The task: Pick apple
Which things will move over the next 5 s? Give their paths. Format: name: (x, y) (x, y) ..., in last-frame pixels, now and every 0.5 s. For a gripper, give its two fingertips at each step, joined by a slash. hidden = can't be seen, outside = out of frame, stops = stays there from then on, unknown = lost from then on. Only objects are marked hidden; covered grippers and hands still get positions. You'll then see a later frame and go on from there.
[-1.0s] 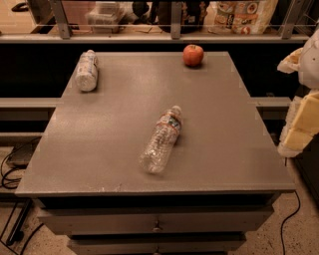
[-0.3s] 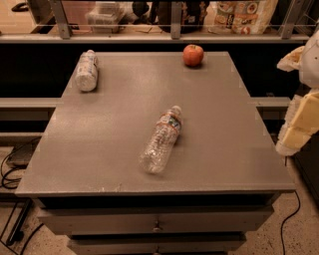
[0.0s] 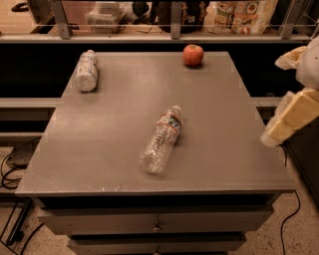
robot gripper: (265, 140)/(277, 63) (239, 116)/(264, 48) (231, 108)/(260, 43) (211, 98)/(245, 45) (197, 87)/(236, 44) (192, 75)/(232, 42) (190, 72)/(231, 43) (186, 68)/(227, 44) (179, 61)/(219, 44) (175, 59)/(212, 45) (170, 58)/(205, 46)

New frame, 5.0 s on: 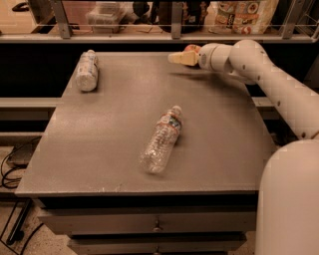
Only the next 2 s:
red apple: (193, 55) (193, 55) (194, 49) (198, 36) (201, 12)
robot gripper: (170, 58)/(205, 46) (174, 55)/(202, 47) (180, 50)/(198, 42) (184, 37)/(198, 30) (186, 12)/(200, 5)

